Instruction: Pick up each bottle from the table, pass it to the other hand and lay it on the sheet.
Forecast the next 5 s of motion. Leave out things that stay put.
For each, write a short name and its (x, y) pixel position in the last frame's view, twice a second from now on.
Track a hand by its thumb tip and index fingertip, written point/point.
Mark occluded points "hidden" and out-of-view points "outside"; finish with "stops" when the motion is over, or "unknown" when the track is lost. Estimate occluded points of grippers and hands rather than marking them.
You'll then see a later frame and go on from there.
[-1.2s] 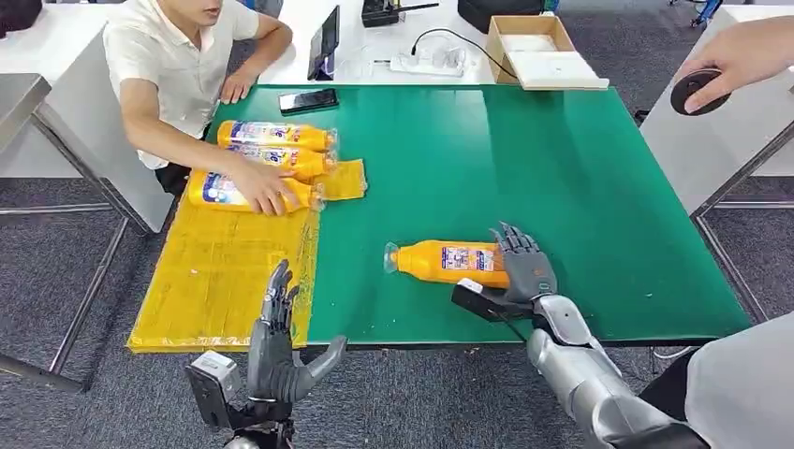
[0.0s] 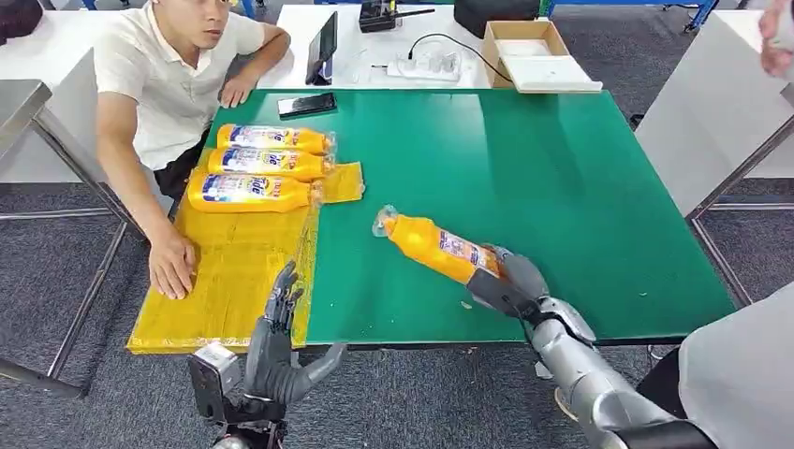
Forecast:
orange detergent bottle: (443, 249) (360, 280) (297, 307) (278, 323) (278, 326) (272, 325) (266, 324) (274, 291) (277, 263) (277, 266) (278, 275)
left robot hand: (344, 346)/(293, 263) (339, 348)/(283, 265) (330, 345)/(277, 263) (320, 340)/(282, 270) (312, 344)/(289, 285) (294, 351)/(278, 284) (275, 357)/(268, 283) (288, 318)/(284, 258) (298, 283)/(295, 236) (299, 285)/(299, 234) (301, 294)/(304, 236)
right robot hand: (473, 280)/(484, 246) (392, 320)/(401, 265) (334, 354)/(337, 285) (317, 372)/(314, 300) (327, 377)/(322, 302) (356, 380)/(350, 300) (385, 383)/(377, 298) (406, 366)/(394, 290) (420, 353)/(412, 285) (430, 347)/(429, 285) (431, 346)/(429, 285)
seated person's left hand (as seen in image): (195, 262)/(191, 289) (194, 261)/(190, 288) (193, 260)/(190, 287) (192, 259)/(190, 287) (189, 261)/(186, 288) (182, 266)/(177, 287) (175, 272)/(167, 287) (170, 276)/(162, 291) (169, 278)/(163, 295) stops
standing person's hand: (772, 71)/(762, 30) outside outside outside outside outside outside (685, 168)/(658, 195) (624, 171)/(599, 194) (632, 183)/(610, 194) (645, 177)/(623, 189)

